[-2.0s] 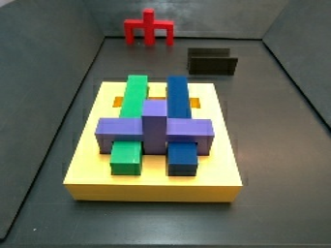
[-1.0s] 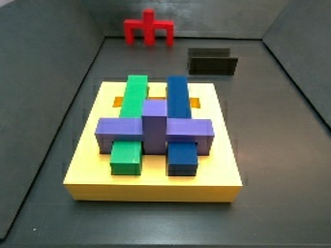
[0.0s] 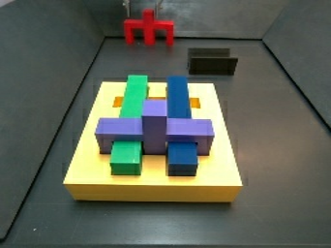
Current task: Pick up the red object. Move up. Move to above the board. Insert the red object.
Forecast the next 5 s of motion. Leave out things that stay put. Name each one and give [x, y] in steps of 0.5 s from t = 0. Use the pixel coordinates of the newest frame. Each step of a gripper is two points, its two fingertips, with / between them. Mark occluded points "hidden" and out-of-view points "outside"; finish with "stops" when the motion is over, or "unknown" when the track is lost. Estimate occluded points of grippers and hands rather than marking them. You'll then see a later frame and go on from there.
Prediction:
red three-pronged block: [149, 27] [149, 27] [148, 27] [145, 27] [143, 27] [142, 22] [141, 6] hidden hidden hidden hidden
robot gripper: [128, 18]/[156, 18] [128, 19]/[156, 20] [129, 19]/[154, 20] [132, 19]/[152, 19] [134, 18]/[150, 19] [135, 13]/[149, 14] outside outside outside outside outside

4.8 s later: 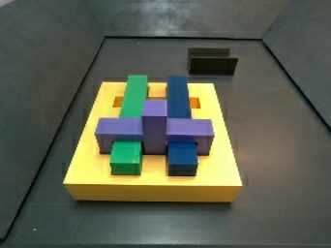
red three-pronged block: hidden hidden hidden [159, 21] [160, 56] [158, 62] [156, 63] [156, 70] [157, 76] [158, 79] [159, 81]
robot gripper: outside outside outside outside [147, 52]/[173, 53] [145, 51]/[171, 52] [143, 52]/[169, 53] [143, 59]/[169, 60] [145, 66]/[170, 67] [146, 69]/[171, 70] [147, 71]/[172, 73]

